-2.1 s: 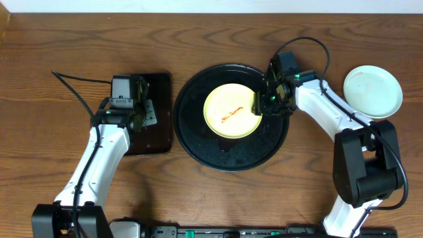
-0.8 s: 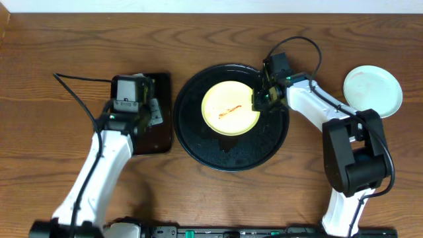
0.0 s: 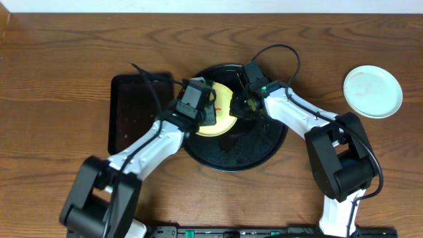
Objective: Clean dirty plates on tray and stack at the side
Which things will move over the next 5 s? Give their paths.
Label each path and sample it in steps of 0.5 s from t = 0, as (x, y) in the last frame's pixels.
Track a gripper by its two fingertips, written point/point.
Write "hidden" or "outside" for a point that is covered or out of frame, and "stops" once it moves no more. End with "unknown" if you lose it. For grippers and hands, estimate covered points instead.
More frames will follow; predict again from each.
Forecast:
green and yellow sponge: (206, 102) (210, 103) (213, 99) (210, 104) (211, 105) (213, 106) (212, 109) (211, 111) (211, 112) (209, 110) (205, 110)
robot's left gripper: (207, 105)/(209, 105) (214, 110)/(216, 110) (219, 106)/(220, 106) (213, 112)/(214, 112) (196, 120)/(198, 120) (214, 112)/(216, 112) (212, 125)/(213, 125) (212, 124)/(213, 125) (207, 128)/(209, 129) (207, 122)/(209, 123) (197, 121)/(199, 122)

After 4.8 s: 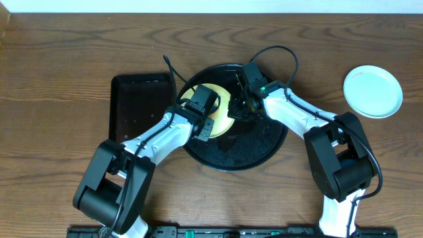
yellow plate: (206, 110) (206, 109) (206, 112) (207, 113) (208, 114) (208, 113) (206, 111) (207, 111) (206, 111) (208, 112) (271, 80)
green and yellow sponge: (206, 111) (204, 108) (202, 110) (203, 111) (211, 114) (214, 117) (204, 110) (188, 101) (161, 107) (144, 112) (141, 111)
robot's left gripper: (199, 125)/(201, 126) (199, 117)/(201, 117) (197, 124)/(199, 125) (198, 121)/(199, 122) (214, 128)/(216, 128) (216, 129)/(217, 130) (200, 124)/(201, 125) (194, 95)/(195, 95) (136, 102)/(138, 102) (133, 109)/(154, 108) (129, 89)/(153, 88)
robot's right gripper: (235, 114)/(235, 114) (235, 115)/(235, 115) (235, 115)/(235, 115) (235, 115)/(235, 115) (235, 114)/(235, 114) (235, 114)/(235, 114) (234, 114)/(234, 114) (235, 115)/(235, 115) (235, 115)/(235, 115) (236, 116)/(236, 116) (293, 80)/(293, 80)

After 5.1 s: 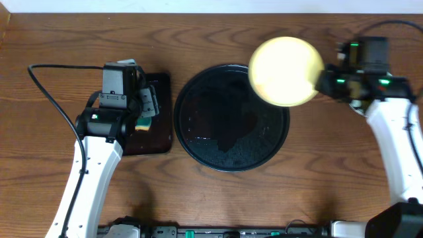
yellow plate: (286, 71) (371, 89) (375, 89) (379, 90) (379, 90) (375, 90) stops
robot's left gripper: (130, 91)/(154, 90) (133, 93)/(157, 92) (133, 93)/(157, 92) (133, 92)/(157, 91) (133, 95)/(157, 94) (133, 94)/(157, 93) (127, 93)/(152, 93) (132, 131)/(158, 135) (137, 147)/(166, 152) (137, 147)/(167, 152) (123, 144)/(156, 148)
robot's right gripper: (317, 80)/(317, 80) (398, 106)/(398, 106) (411, 104)/(411, 104) (399, 92)/(408, 107) (414, 88)/outside (402, 106)/(411, 118) (370, 87)/(380, 96) (298, 110)/(311, 108) (280, 150)/(315, 142) (283, 159)/(318, 153) (283, 160)/(318, 153)

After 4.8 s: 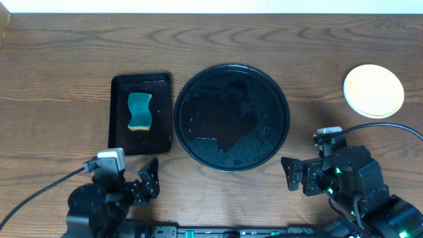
robot's left gripper: (131, 149)/(162, 153) (123, 139)/(155, 143) (127, 140)/(156, 142) (127, 132)/(158, 136) stops
robot's right gripper: (283, 160)/(318, 153) (283, 160)/(318, 154) (283, 160)/(318, 154) (283, 160)/(318, 154) (283, 160)/(318, 154) (284, 161)/(319, 155) (288, 148)/(321, 141) (286, 154)/(318, 146) (288, 142)/(321, 132) (285, 145)/(317, 135) (285, 145)/(317, 135)

